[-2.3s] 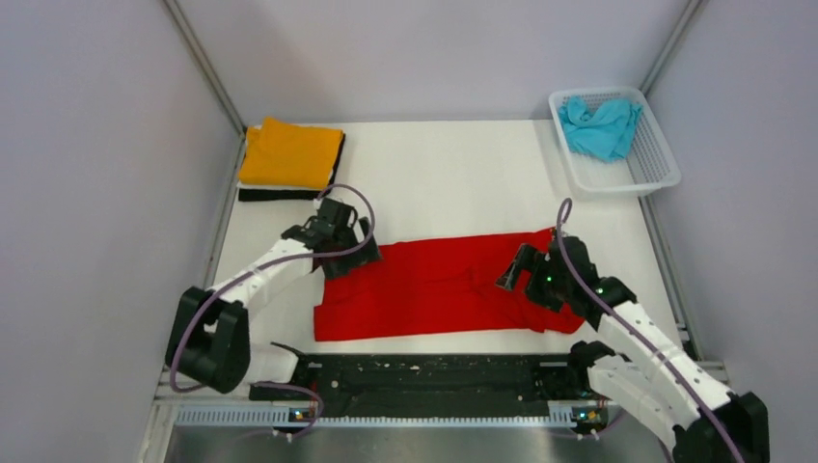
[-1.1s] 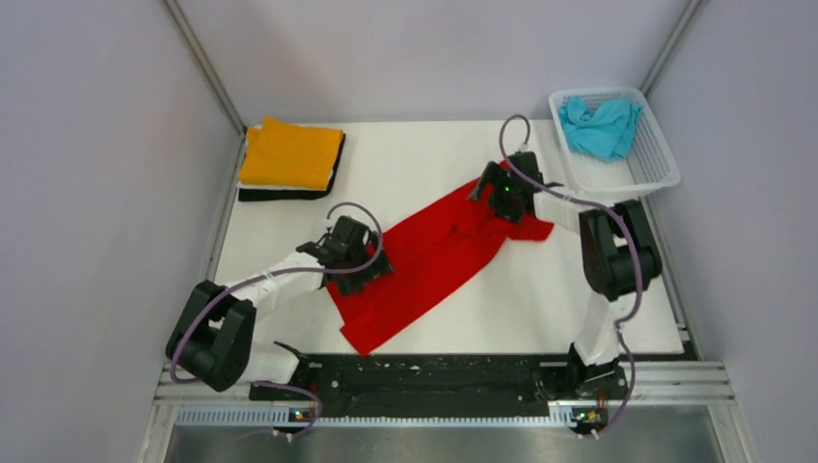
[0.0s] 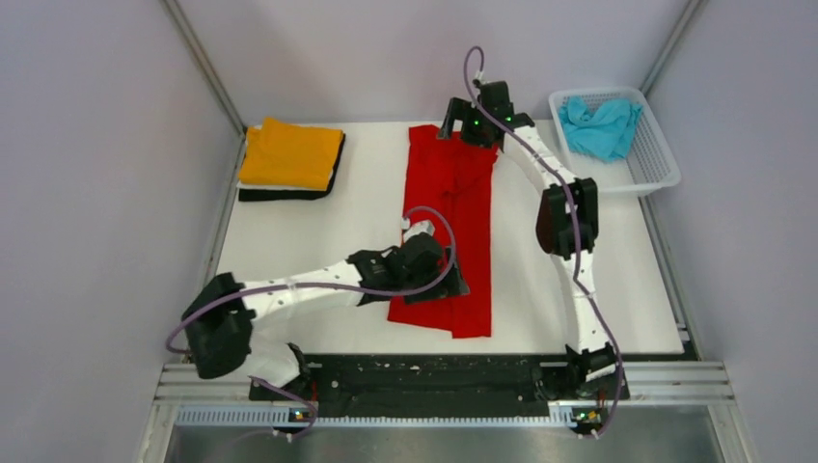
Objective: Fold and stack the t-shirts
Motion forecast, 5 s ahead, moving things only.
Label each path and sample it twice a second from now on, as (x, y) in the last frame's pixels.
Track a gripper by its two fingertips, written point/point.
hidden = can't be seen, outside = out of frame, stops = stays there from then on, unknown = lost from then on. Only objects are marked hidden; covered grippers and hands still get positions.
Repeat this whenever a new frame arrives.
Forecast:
red t-shirt: (447, 229) (447, 229) (447, 229) (447, 235) (446, 243) (446, 229) (446, 218) (445, 212) stops
robot's left gripper: (432, 296)/(466, 289) (361, 315)/(394, 306) (404, 309)/(404, 309) (405, 313)/(405, 313) (398, 335)/(398, 335) (408, 296)/(408, 296) (414, 236)/(414, 236) (407, 211)/(407, 211) (400, 208)/(415, 203) (369, 232)/(399, 220) (390, 256)/(400, 251)
robot's right gripper: (436, 138)/(464, 143) (475, 248)/(507, 252) (478, 319)/(501, 328) (484, 328)/(490, 331) (482, 352)/(483, 352) (476, 319)/(476, 319) (475, 246)/(475, 246) (482, 221)/(482, 221) (482, 213)/(484, 214) (477, 214)/(504, 224) (481, 261)/(505, 273)

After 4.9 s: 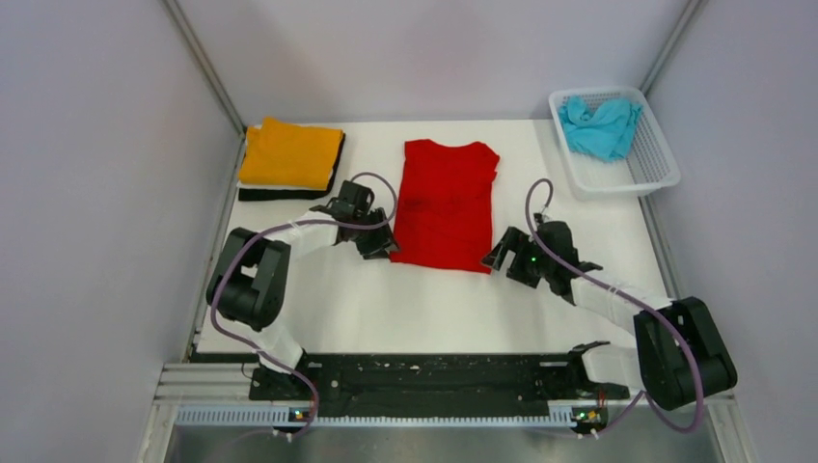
red t-shirt: (445, 206) (445, 206) (445, 207) (441, 231) (436, 249) (433, 248) (436, 242) (437, 239) stops
robot's left gripper: (388, 255)/(400, 250) (397, 258)/(397, 258) (397, 258)/(397, 258) (384, 282)/(384, 282) (368, 270)/(368, 270) (375, 221)/(375, 221) (388, 196)/(388, 196) (374, 196)/(403, 185) (372, 244)/(400, 233) (388, 242)/(409, 233) (413, 237)/(413, 237)
robot's right gripper: (482, 260)/(506, 272) (479, 260)/(495, 269) (481, 265)/(486, 267) (485, 291)/(485, 291) (485, 282)/(485, 282) (492, 242)/(492, 242) (489, 226)/(490, 226) (478, 202)/(508, 212) (456, 205)/(481, 212) (453, 204)/(477, 213) (468, 205)/(494, 211)

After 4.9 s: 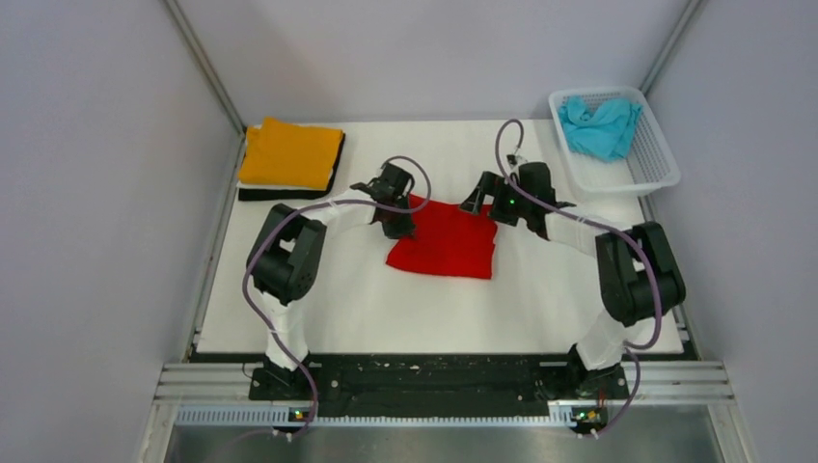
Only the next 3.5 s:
red t-shirt: (444, 239) (420, 222) (363, 182) (321, 147) (327, 121) (304, 145) (296, 148) (289, 152)
robot's left gripper: (412, 239)/(412, 239) (373, 206)/(373, 206) (313, 144)/(314, 144) (301, 115)/(301, 115) (296, 93)/(296, 93) (266, 128)/(266, 128) (234, 140)/(267, 131) (300, 183)/(335, 171)
robot's right gripper: (461, 207)/(486, 214) (494, 201)/(524, 207) (498, 202)/(530, 209) (499, 204)/(531, 211) (502, 204)/(535, 212) (502, 212)/(534, 221) (506, 213)/(539, 223) (521, 227)/(554, 239)

